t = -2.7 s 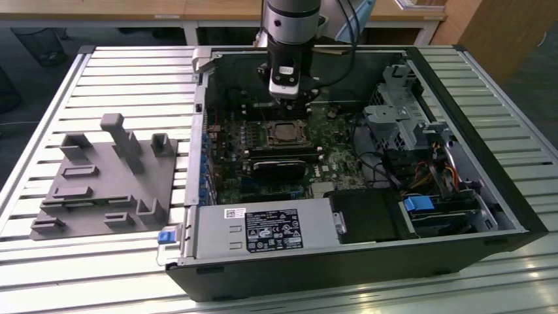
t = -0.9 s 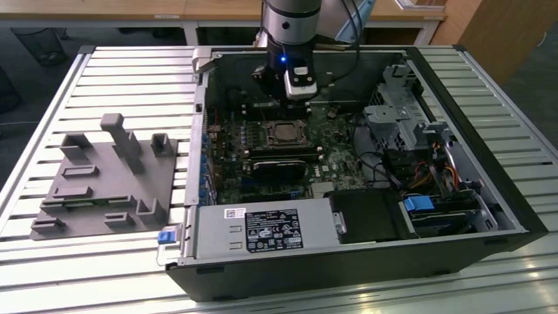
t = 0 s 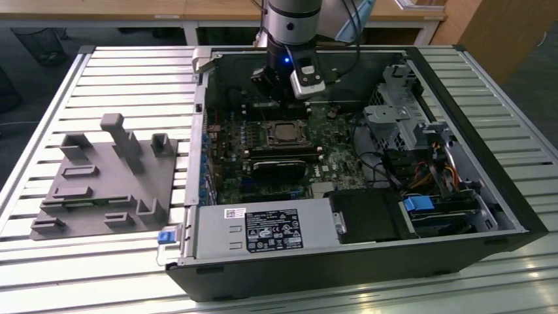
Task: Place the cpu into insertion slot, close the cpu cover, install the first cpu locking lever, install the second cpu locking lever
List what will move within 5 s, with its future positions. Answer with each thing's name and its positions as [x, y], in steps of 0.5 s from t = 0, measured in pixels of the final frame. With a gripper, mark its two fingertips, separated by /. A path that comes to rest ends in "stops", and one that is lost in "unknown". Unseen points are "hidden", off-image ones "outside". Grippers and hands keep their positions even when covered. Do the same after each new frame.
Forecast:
gripper: [283, 119]/[283, 119] [283, 119]/[282, 119] [282, 119]/[282, 119] [281, 119]/[280, 119] [280, 119]/[280, 119] [279, 118]/[279, 118] [278, 118]/[278, 118] [275, 118]/[275, 118] [270, 119]/[270, 119] [266, 119]/[266, 119] [262, 119]/[262, 119]

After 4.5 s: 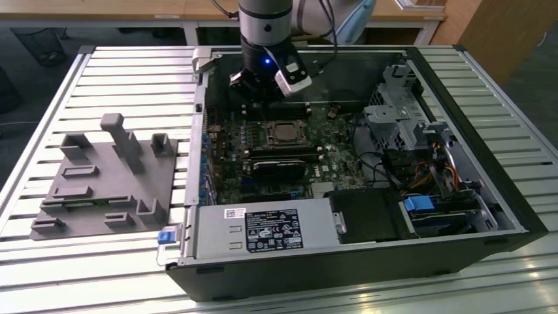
gripper: [266, 119]/[266, 119] [262, 119]/[262, 119] [258, 119]/[258, 119] [256, 118]/[255, 118] [254, 116]/[253, 116] [253, 114]/[252, 114] [252, 112]/[252, 112] [253, 111]/[252, 111] [255, 111]/[254, 111] [258, 111]/[257, 111] [259, 111]/[259, 111]

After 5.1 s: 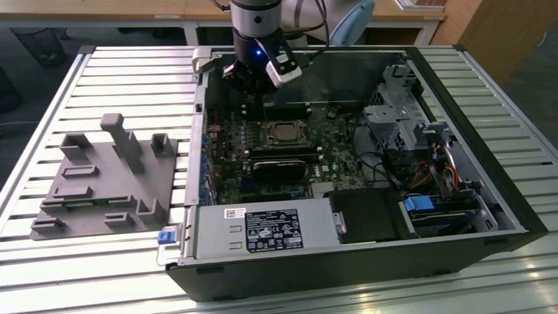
metal CPU locking lever: [264, 112] [265, 112] [265, 112] [266, 112] [267, 112] [270, 112] [274, 113] [279, 114] stops
gripper: [259, 111]/[259, 111] [260, 111]/[260, 111] [261, 111]/[261, 111] [262, 110]/[262, 110] [264, 110]/[264, 110] [265, 110]/[265, 110] [267, 110]/[267, 110] [270, 110]/[269, 110] [272, 110]/[272, 110] stops

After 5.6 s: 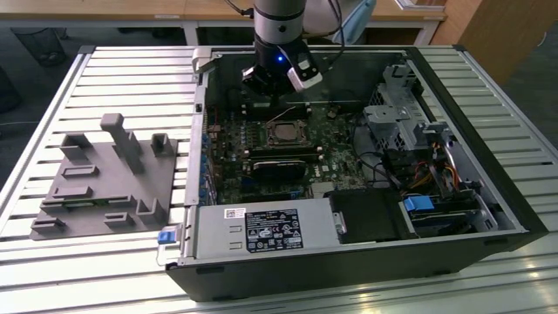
gripper: [274, 110]/[274, 110] [275, 110]/[275, 110] [276, 111]/[276, 111] [278, 111]/[277, 111] [279, 111]/[279, 111] [281, 112]/[281, 112] [282, 113]/[281, 113] stops

